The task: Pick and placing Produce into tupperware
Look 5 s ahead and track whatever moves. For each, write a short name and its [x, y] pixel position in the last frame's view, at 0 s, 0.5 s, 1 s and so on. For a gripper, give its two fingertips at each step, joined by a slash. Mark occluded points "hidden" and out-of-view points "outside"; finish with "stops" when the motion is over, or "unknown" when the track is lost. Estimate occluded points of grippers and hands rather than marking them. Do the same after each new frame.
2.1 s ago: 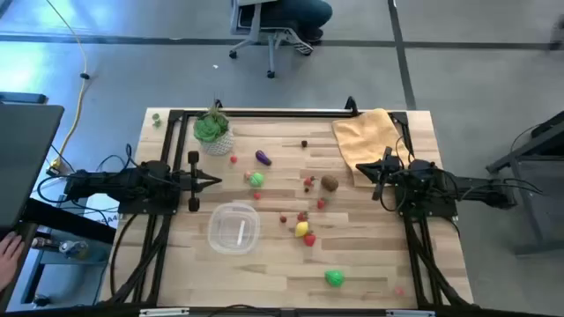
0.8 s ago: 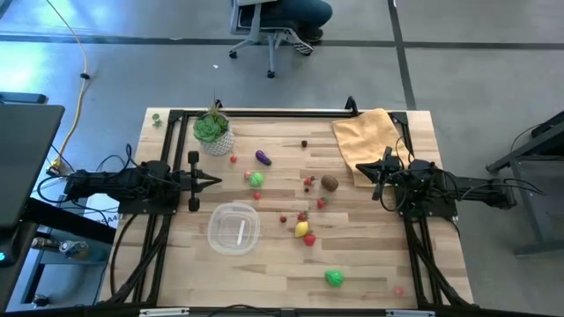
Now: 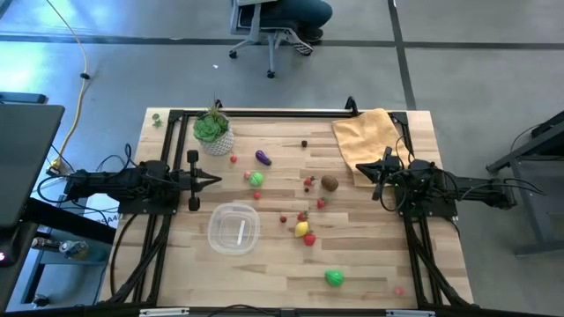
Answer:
clear plastic tupperware: [234, 228] [234, 228] [234, 228] [234, 228] [234, 228] [234, 228] [235, 228] [244, 227] [256, 225] stops
robot's left gripper: [222, 180]/[222, 180] [212, 165]/[212, 165] [182, 146]/[182, 146] [199, 157]/[199, 157] [223, 179]/[223, 179] [221, 212]/[221, 212] [243, 227]/[243, 227] [259, 229]/[259, 229] [276, 212]/[276, 212] [269, 215]/[269, 215] [256, 237]/[256, 237]
robot's right gripper: [355, 165]/[355, 165] [355, 165]/[355, 165] [362, 153]/[362, 153] [381, 145]/[381, 145] [368, 143]/[368, 142] [350, 167]/[351, 165] stops

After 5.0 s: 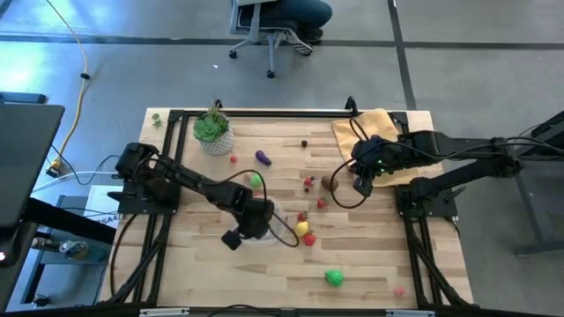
robot's left gripper: [256, 237]/[256, 237] [243, 229]/[243, 229] [244, 220]/[244, 220] [263, 206]/[263, 206] [233, 174]/[233, 174] [225, 189]/[225, 189] [222, 184]/[222, 186] stops
robot's right gripper: [349, 171]/[350, 168] [349, 176]/[350, 174] [351, 179]/[351, 177] [351, 177]/[352, 174] [349, 173]/[350, 170] [348, 166]/[349, 163] [341, 165]/[343, 160] [334, 171]/[338, 162] [329, 176]/[336, 166] [326, 178]/[333, 168] [325, 185]/[333, 176]

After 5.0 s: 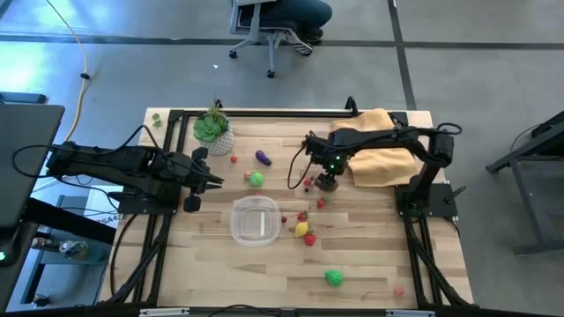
brown kiwi: [330, 183] [330, 183] [330, 183] [330, 183] [331, 184] [329, 180] [323, 169] [299, 167] [274, 192] [263, 214] [271, 213]
robot's right gripper: [325, 185]/[333, 176] [324, 190]/[331, 181] [323, 190]/[331, 179] [323, 190]/[331, 179] [323, 191]/[330, 181] [325, 190]/[331, 182] [319, 180]/[325, 171] [294, 167]/[296, 156] [267, 204]/[266, 191] [261, 224]/[259, 212] [272, 219]/[271, 207]

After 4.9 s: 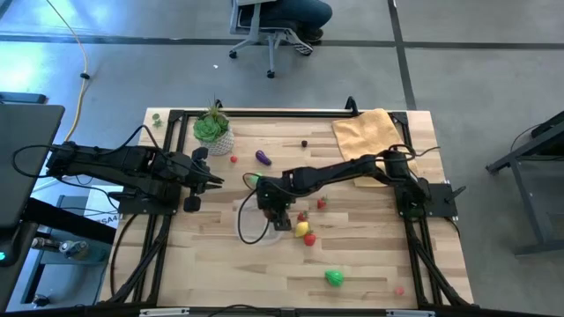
robot's right gripper: [270, 220]/[269, 208] [273, 219]/[272, 207] [271, 220]/[270, 205] [279, 193]/[279, 177] [303, 177]/[305, 162] [310, 183]/[310, 170] [311, 186]/[310, 173] [309, 189]/[308, 175] [310, 190]/[309, 178] stops

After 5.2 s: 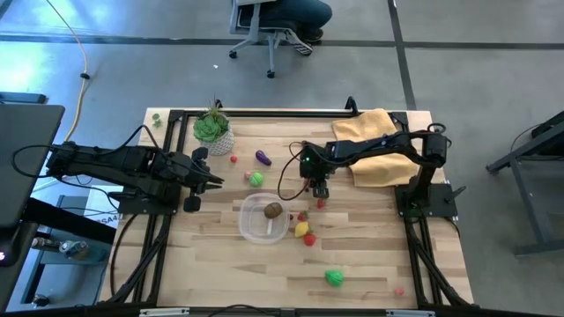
red strawberry: [308, 181] [298, 172] [287, 193] [277, 215] [273, 225] [273, 225] [274, 227] stops
robot's right gripper: [309, 187]/[308, 180] [296, 178]/[296, 171] [271, 203]/[270, 195] [274, 228]/[272, 220] [276, 231]/[274, 224] [276, 231]/[274, 224] [275, 234]/[272, 224] [272, 226]/[270, 216] [288, 149]/[294, 142] [301, 137]/[308, 133] [298, 142]/[306, 140]

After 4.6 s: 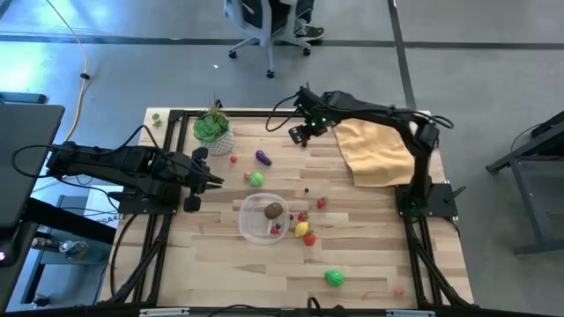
dark blackberry: [304, 144] [304, 144] [304, 144] [304, 144] [304, 144] [304, 144] [304, 144] [304, 144] [304, 144] hidden [281, 170]
robot's right gripper: [300, 138]/[308, 135] [298, 143]/[306, 141] [301, 143]/[309, 141] [299, 145]/[307, 144] [299, 144]/[307, 143] [301, 145]/[307, 144] [300, 147]/[306, 145] [301, 146]/[305, 145] [300, 142]/[303, 141] [290, 143]/[292, 140] [279, 175]/[278, 169]

